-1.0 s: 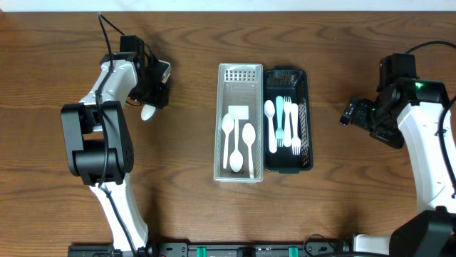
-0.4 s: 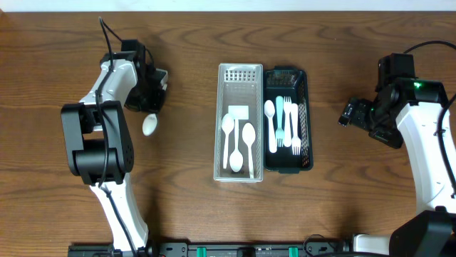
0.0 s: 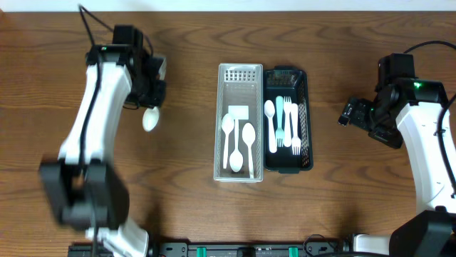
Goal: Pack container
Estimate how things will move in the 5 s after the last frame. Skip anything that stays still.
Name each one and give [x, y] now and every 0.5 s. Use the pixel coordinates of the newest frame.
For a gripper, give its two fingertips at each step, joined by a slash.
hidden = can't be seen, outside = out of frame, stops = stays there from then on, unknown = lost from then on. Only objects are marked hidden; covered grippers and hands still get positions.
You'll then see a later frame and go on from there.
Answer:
white plastic spoon: [155, 103] [227, 116] [236, 128] stops
left gripper: [152, 101]/[158, 102] [224, 116]/[230, 117] [232, 124]/[240, 126] [166, 138]/[197, 134] [100, 152]/[154, 143] [49, 161]/[120, 149] [60, 153]/[127, 144] [71, 145]/[133, 138] [76, 141]/[135, 136] stops
right gripper: [341, 124]/[346, 126] [341, 123]/[345, 125] [341, 124]/[346, 126] [349, 133]/[372, 133] [357, 143]/[397, 140] [362, 152]/[417, 146] [358, 152]/[410, 148] [353, 153]/[403, 150] [352, 152]/[400, 151] [348, 154]/[392, 154] [333, 154]/[375, 152]

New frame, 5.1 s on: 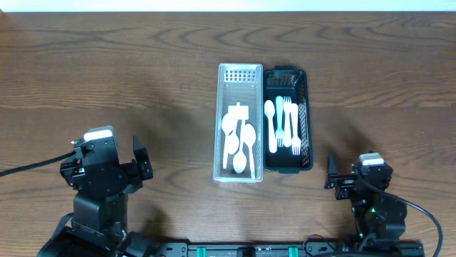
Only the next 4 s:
left gripper: [76, 141]/[135, 136] [76, 141]/[135, 136] [76, 141]/[135, 136] [72, 153]/[129, 140] [82, 170]/[129, 147] [79, 177]/[123, 147] [86, 169]/[126, 144] stops

